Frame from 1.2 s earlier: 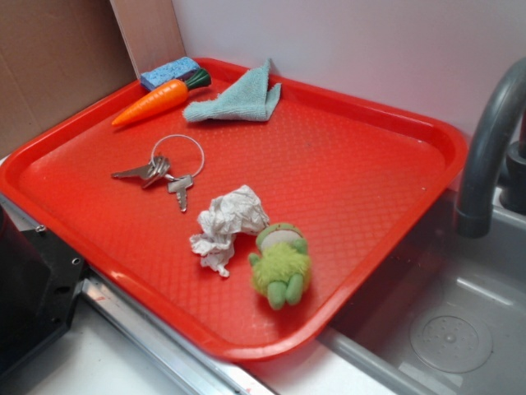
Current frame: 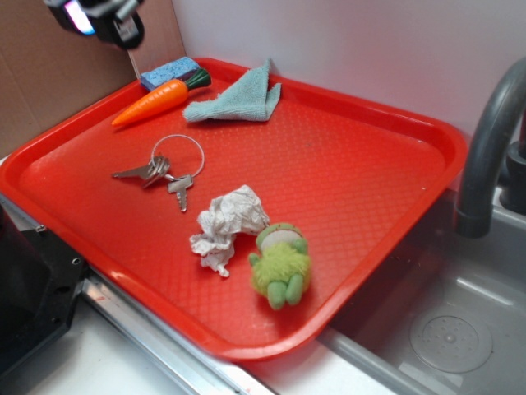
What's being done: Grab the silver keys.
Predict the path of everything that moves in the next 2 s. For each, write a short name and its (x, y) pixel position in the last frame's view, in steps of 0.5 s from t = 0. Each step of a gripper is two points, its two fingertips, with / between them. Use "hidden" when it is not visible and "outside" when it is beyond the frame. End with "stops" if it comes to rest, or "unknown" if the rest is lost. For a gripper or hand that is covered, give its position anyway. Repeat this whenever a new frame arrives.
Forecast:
silver keys on a ring: (164, 171) (164, 171) (164, 171) (164, 173) (173, 179)
robot's right gripper: (99, 39)/(134, 49) (156, 106)/(176, 113) (175, 140)/(193, 152) (197, 155)/(207, 162) (202, 162)/(208, 165)

